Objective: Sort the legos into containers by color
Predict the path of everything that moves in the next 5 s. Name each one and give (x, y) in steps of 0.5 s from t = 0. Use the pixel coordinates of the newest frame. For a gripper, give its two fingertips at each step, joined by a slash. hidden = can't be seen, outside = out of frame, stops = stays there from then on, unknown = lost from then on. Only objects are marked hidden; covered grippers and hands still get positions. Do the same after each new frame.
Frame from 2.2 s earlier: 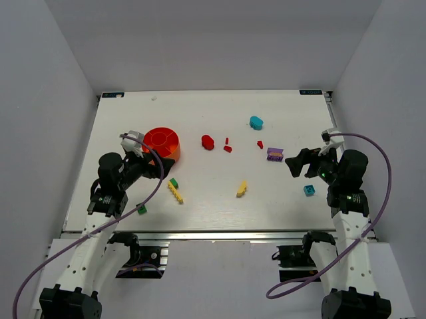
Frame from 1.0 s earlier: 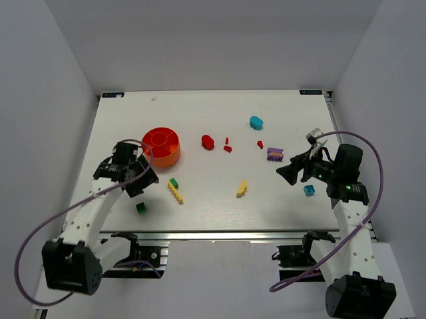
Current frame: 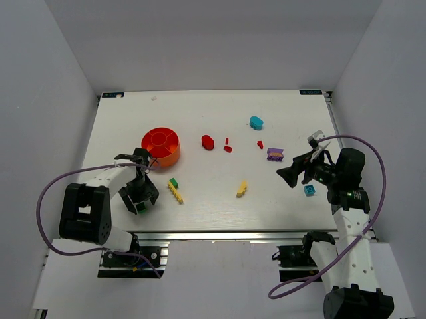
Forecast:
green square lego brick: (141, 208) (144, 207) (149, 193) hidden hidden hidden hidden (161, 157) (161, 157) (161, 157) hidden
robot's left gripper: (135, 213)/(151, 204) (141, 210)/(155, 203) (147, 200)/(155, 196) (153, 157)/(160, 154) (154, 146)/(161, 143) (150, 151)/(157, 149) (148, 154)/(161, 150) (154, 142)/(154, 142) (164, 199)/(174, 191) (167, 203)/(179, 194) (167, 202)/(181, 195)
robot's right gripper: (277, 170)/(293, 158) (277, 170)/(293, 159) (277, 170)/(292, 160) (277, 171)/(291, 161) (277, 171)/(291, 161) (277, 171)/(291, 162) (277, 171)/(290, 162) (272, 181)/(279, 170) (262, 175)/(270, 164) (264, 171)/(275, 160) (264, 171)/(276, 159)

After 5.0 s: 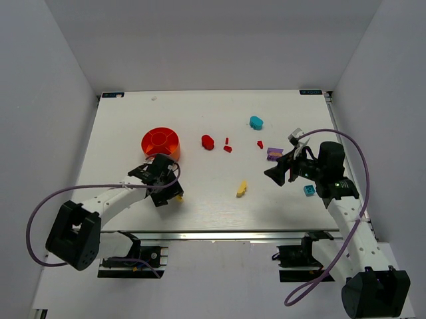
green square lego brick: hidden hidden (176, 177) (210, 176) (220, 172) (222, 169) (224, 169) (224, 168) (214, 159) hidden hidden
long yellow lego plate: (175, 192) (175, 190) (176, 187) (205, 185) (214, 181) (217, 178) (219, 178) (211, 172) (182, 160) (142, 156) (122, 161)
robot's left gripper: (167, 202)/(181, 194) (169, 199)/(180, 193) (176, 191)/(178, 190) (206, 192)/(208, 192) (213, 180)/(216, 181) (217, 181)/(220, 182) (218, 181)/(220, 182) (214, 178)/(217, 179) (186, 166)/(189, 167) (133, 160)/(137, 159) (123, 166)/(127, 164)
robot's right gripper: (264, 171)/(276, 159) (265, 170)/(277, 159) (266, 170)/(273, 162) (236, 163)/(240, 157) (224, 166)/(233, 165) (222, 167)/(232, 167) (222, 169)/(227, 169) (221, 167)/(225, 167) (220, 161)/(225, 158) (179, 151)/(184, 147) (161, 148)/(168, 145)

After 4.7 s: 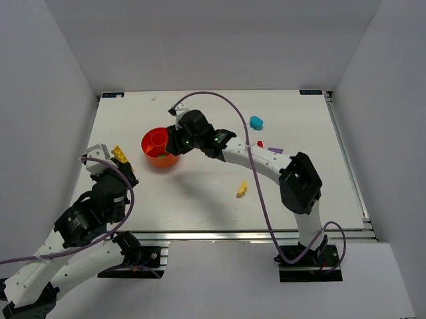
long yellow lego plate: (123, 159) (120, 162) (122, 164) (122, 165) (128, 167) (146, 157) hidden hidden hidden hidden hidden
robot's left gripper: (124, 163)/(128, 162) (122, 166)/(125, 165) (124, 169)/(127, 167) (124, 169)/(127, 168) (129, 171)/(132, 169) (146, 162)/(149, 161) (175, 151)/(178, 152) (174, 131)/(177, 131) (170, 132)/(172, 132) stops
robot's right gripper: (167, 148)/(174, 145) (157, 148)/(164, 145) (157, 150)/(165, 148) (158, 149)/(166, 147) (157, 150)/(167, 147) (184, 142)/(186, 140) (219, 165)/(223, 152) (232, 159)/(235, 145) (234, 159)/(237, 146) (236, 158)/(239, 146) (237, 158)/(240, 146)

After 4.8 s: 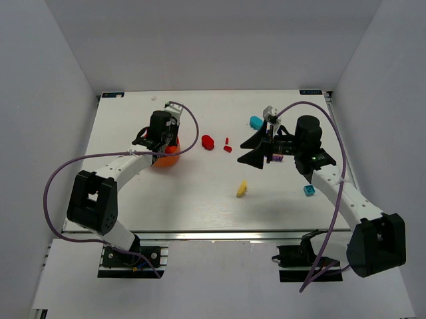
robot's left gripper: (171, 134)/(173, 135) (171, 134)/(174, 135) (171, 134)/(174, 135) (170, 134)/(174, 135) (169, 135)/(176, 137) (174, 125)/(181, 127) (162, 156)/(178, 162) (147, 151)/(165, 155) (145, 151)/(164, 155) (143, 151)/(162, 154) (131, 151)/(151, 152)
robot's right gripper: (237, 158)/(240, 145) (237, 158)/(240, 145) (238, 157)/(241, 145) (238, 157)/(241, 145) (239, 157)/(241, 145) (241, 174)/(240, 155) (249, 194)/(239, 178) (247, 197)/(236, 187) (243, 192)/(238, 188) (224, 181)/(221, 176) (181, 141)/(184, 137)

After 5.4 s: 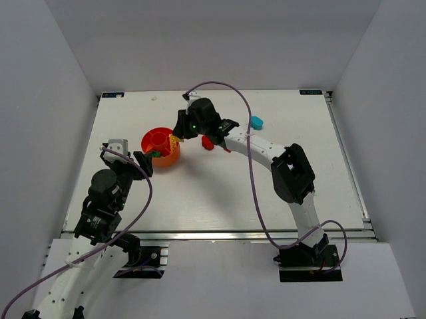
robot's left gripper: (130, 152)/(150, 152) (130, 152)/(150, 152) (130, 152)/(150, 152) (131, 152)/(150, 152) (167, 156)/(180, 160) (195, 144)/(211, 141) (204, 138)/(220, 131) (202, 141)/(217, 133) (201, 144)/(216, 137) (202, 144)/(213, 138) (209, 139)/(219, 137)
robot's right gripper: (173, 133)/(178, 132) (172, 131)/(176, 131) (170, 130)/(177, 130) (168, 130)/(177, 130) (212, 123)/(216, 121) (250, 143)/(262, 131) (265, 142)/(278, 132) (269, 141)/(282, 132) stops

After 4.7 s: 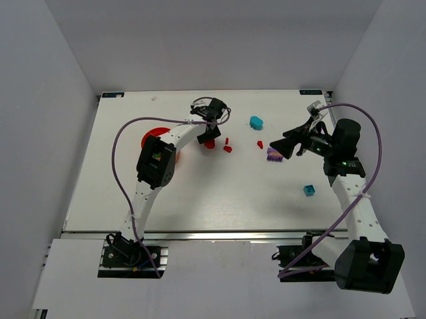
large rounded red lego: (209, 142) (218, 143) (224, 162) (228, 169) (233, 171) (235, 169) (237, 167) (239, 165) (238, 165) (233, 168) hidden
robot's left gripper: (204, 142)/(212, 138) (214, 140)/(224, 140) (226, 161)/(230, 168) (227, 163)/(231, 173) (232, 166)/(236, 176) (233, 162)/(237, 173) (234, 161)/(238, 171) (234, 160)/(239, 171) (235, 161)/(239, 171) (225, 164)/(230, 174) (175, 141)/(186, 144)
robot's right gripper: (271, 142)/(283, 133) (268, 147)/(277, 139) (254, 155)/(256, 150) (241, 157)/(246, 157) (233, 162)/(241, 163) (232, 165)/(238, 166) (234, 164)/(238, 164) (234, 163)/(239, 163) (232, 165)/(238, 163) (234, 160)/(247, 156) (259, 147)/(259, 147)

